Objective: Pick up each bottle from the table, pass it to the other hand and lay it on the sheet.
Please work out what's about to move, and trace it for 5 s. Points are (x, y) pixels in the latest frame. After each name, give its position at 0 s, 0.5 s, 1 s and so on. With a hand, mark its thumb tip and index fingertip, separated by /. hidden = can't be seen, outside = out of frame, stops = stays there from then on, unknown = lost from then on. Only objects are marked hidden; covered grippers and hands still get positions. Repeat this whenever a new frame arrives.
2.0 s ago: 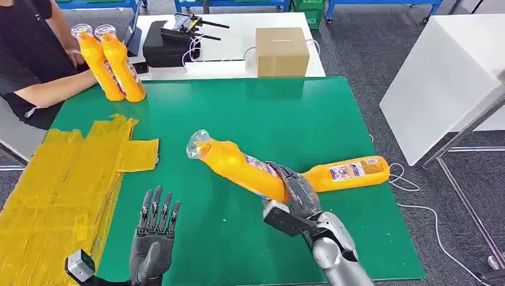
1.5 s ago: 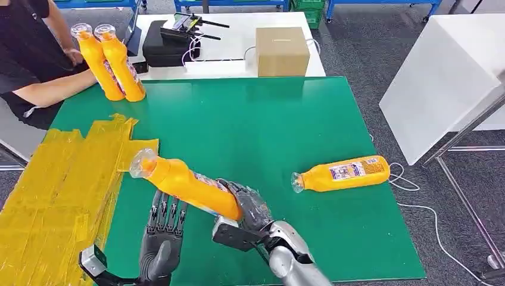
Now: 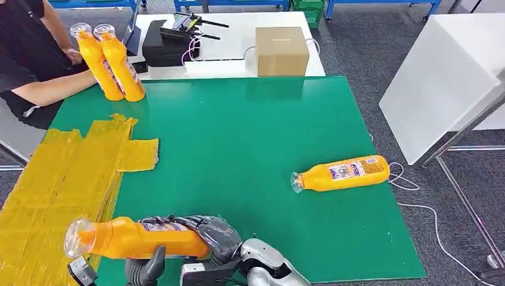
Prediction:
orange bottle with clear cap: (142, 239) (137, 234) (131, 230) (109, 229) (87, 228) (96, 224) (110, 220) (113, 213) (100, 209) (97, 200) (99, 197)
left robot hand: (162, 247)/(171, 216) (159, 238)/(146, 212) (156, 229)/(121, 207) (139, 229)/(102, 203) (122, 229)/(83, 199) (125, 230)/(93, 193) (148, 232)/(124, 194) (148, 224)/(129, 187) (127, 208)/(97, 179) (116, 201)/(83, 171) (61, 224)/(54, 197)
right robot hand: (185, 259)/(168, 220) (197, 261)/(190, 212) (209, 262)/(211, 204) (244, 246)/(248, 188) (278, 231)/(285, 172) (282, 229)/(291, 173) (284, 231)/(290, 176) (284, 227)/(289, 174) (282, 226)/(287, 174) (282, 229)/(286, 176) (325, 243)/(334, 190)
human hand on the left: (96, 71)/(107, 77) (96, 71)/(107, 77) (96, 71)/(107, 77) (96, 71)/(107, 77) (96, 71)/(107, 77) (98, 72)/(108, 77) (98, 72)/(108, 77) (98, 72)/(108, 77) (97, 71)/(107, 75) (85, 56)/(95, 58) (83, 143)/(80, 152)

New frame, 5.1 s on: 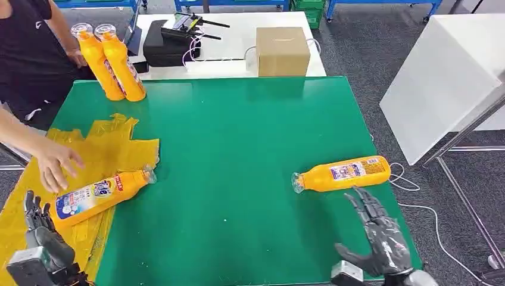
orange bottle with clear cap: (100, 197) (89, 172) (71, 110) (70, 68) (75, 67) stops
orange bottle with clear cap: (343, 175) (343, 175) (343, 175) (343, 175) (343, 175) (343, 175) (341, 176) (340, 178) (325, 183) (293, 179) (266, 163)
left robot hand: (47, 230)/(47, 204) (47, 234)/(56, 201) (57, 230)/(70, 195) (65, 226)/(82, 189) (67, 223)/(86, 187) (68, 221)/(88, 184) (66, 219)/(88, 182) (64, 219)/(87, 182) (72, 224)/(97, 188) (89, 226)/(111, 188) (142, 231)/(153, 194)
right robot hand: (335, 246)/(346, 194) (409, 241)/(419, 189) (434, 223)/(437, 176) (416, 205)/(416, 164) (391, 189)/(394, 156) (372, 180)/(376, 153) (363, 183)/(364, 157) (359, 185)/(360, 161) (348, 194)/(348, 168) (318, 200)/(317, 168) (286, 191)/(291, 157)
human hand on the left: (84, 165)/(77, 176) (69, 158)/(70, 178) (59, 107)/(68, 126) (69, 86)/(78, 98) (69, 89)/(71, 99) (69, 90)/(67, 100) outside outside outside outside outside

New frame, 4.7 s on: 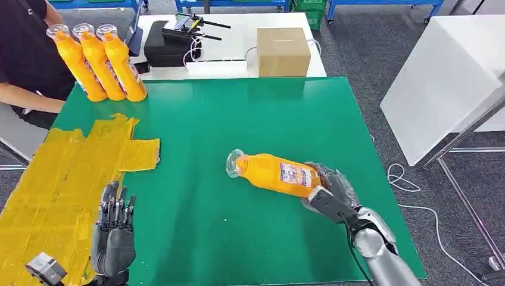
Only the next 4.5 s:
orange bottle with clear cap: (278, 175) (259, 156) (224, 178) (190, 199) (155, 221) (151, 225) (149, 227) (140, 228) (116, 230) (92, 232)
left robot hand: (97, 225)/(115, 186) (171, 235)/(178, 198) (174, 232)/(173, 198) (178, 228)/(169, 198) (181, 224)/(165, 198) (181, 229)/(163, 200) (178, 229)/(167, 206) (167, 231)/(158, 209) (142, 233)/(133, 207) (117, 236)/(108, 205)
right robot hand: (302, 201)/(303, 165) (275, 185)/(282, 151) (248, 205)/(252, 168) (221, 224)/(222, 186) (194, 244)/(192, 203) (187, 252)/(184, 209) (184, 255)/(180, 212) (191, 251)/(186, 208) (210, 238)/(202, 194) (229, 224)/(217, 179)

